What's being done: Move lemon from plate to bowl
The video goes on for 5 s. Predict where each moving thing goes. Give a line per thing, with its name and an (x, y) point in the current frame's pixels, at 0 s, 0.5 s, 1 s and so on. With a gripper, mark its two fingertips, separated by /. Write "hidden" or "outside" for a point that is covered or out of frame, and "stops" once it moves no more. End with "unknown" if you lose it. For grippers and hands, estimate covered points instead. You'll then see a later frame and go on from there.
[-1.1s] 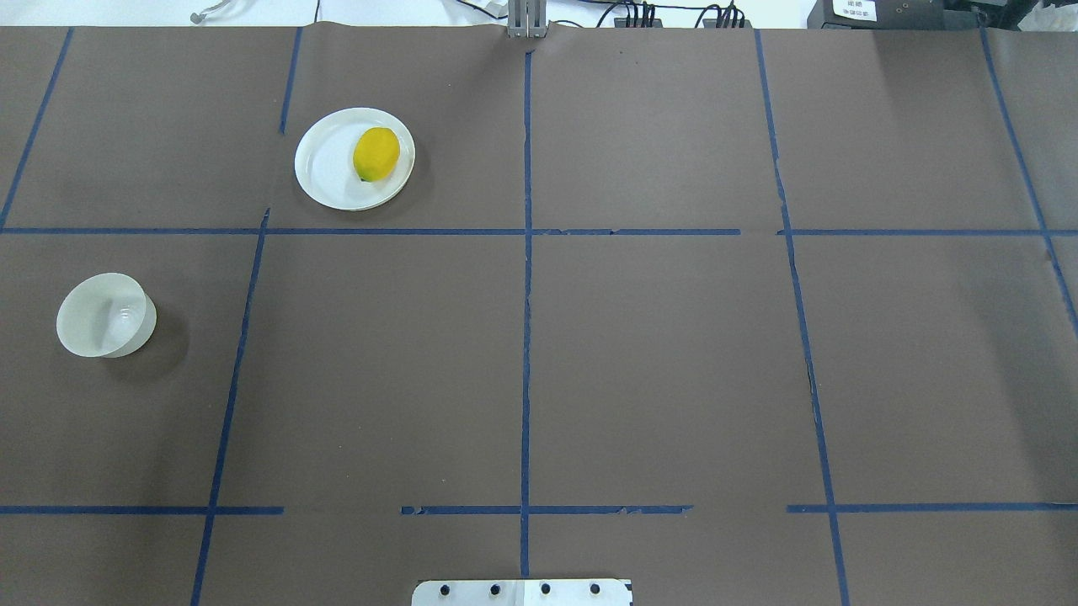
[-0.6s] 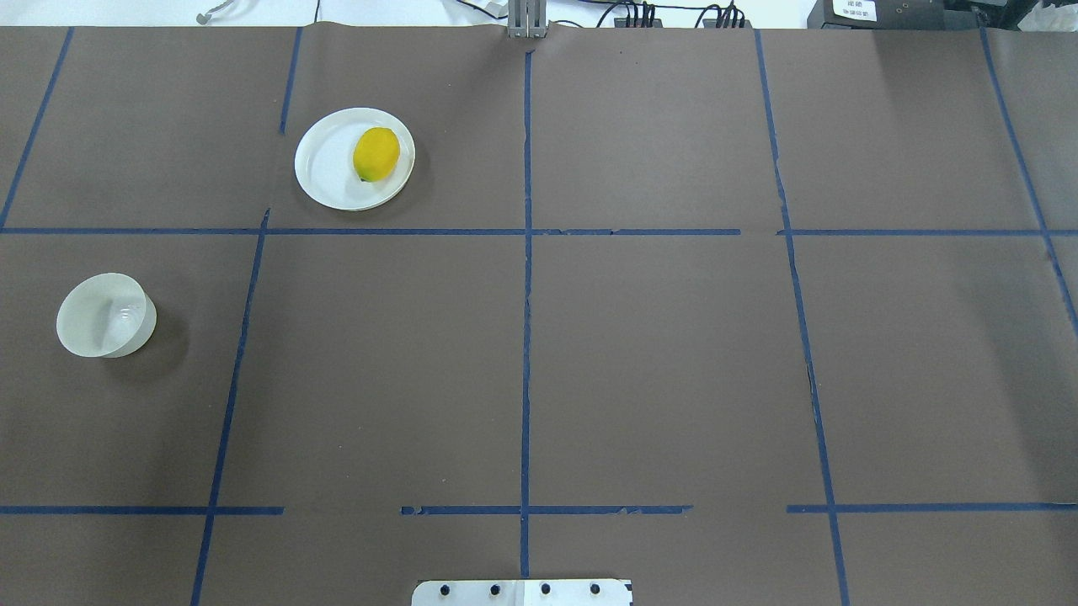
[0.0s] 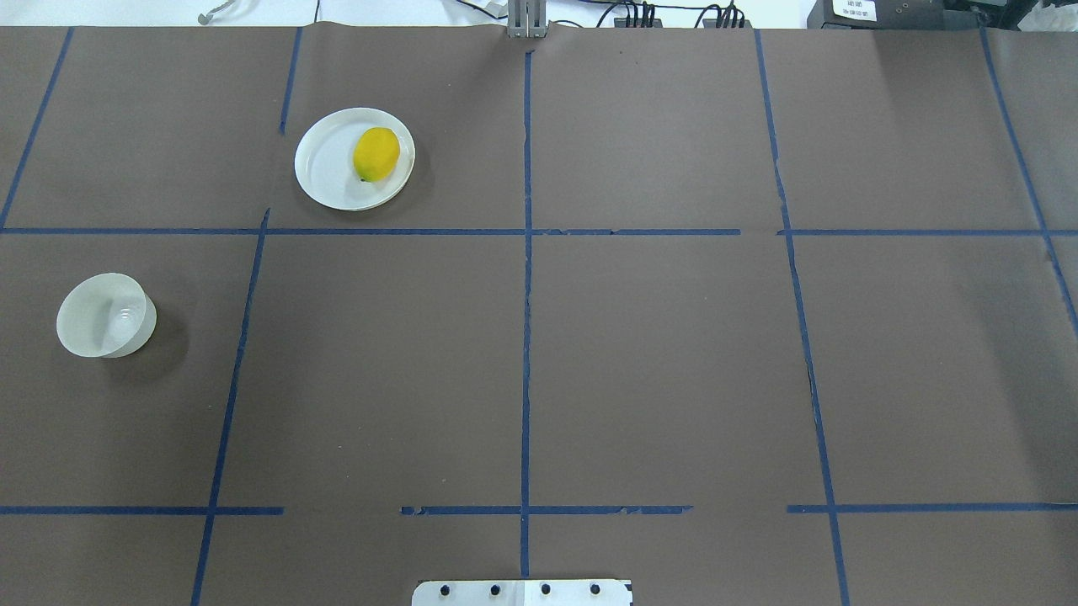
yellow lemon: (376, 153) (376, 153) (376, 153) (376, 153) (376, 153) (376, 153) (376, 153) (373, 148) (331, 121) (244, 149) (146, 214)
robot's left gripper: outside outside/(20, 173) (143, 157)/(203, 173) (260, 146)/(319, 151) (323, 129)/(379, 131) (345, 139)/(399, 140) (354, 155)/(407, 157) (364, 157)/(401, 158) (322, 121)/(361, 120) (235, 152)/(278, 151) (123, 227)/(167, 226)

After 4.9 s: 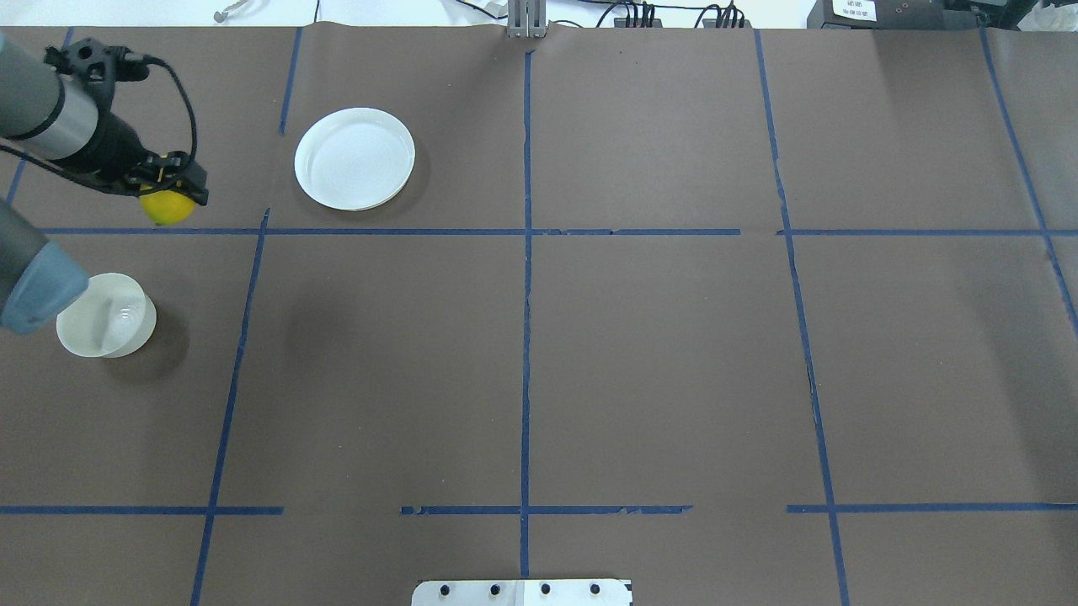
yellow lemon: (168, 195) (94, 260) (92, 288) (92, 309) (105, 313) stops
robot's left gripper: (148, 207)/(192, 207) (88, 268)/(131, 265) (88, 297)/(131, 295) (82, 317)/(126, 315) (70, 316)/(132, 314) (63, 287)/(126, 292) outside/(41, 213) outside outside outside outside

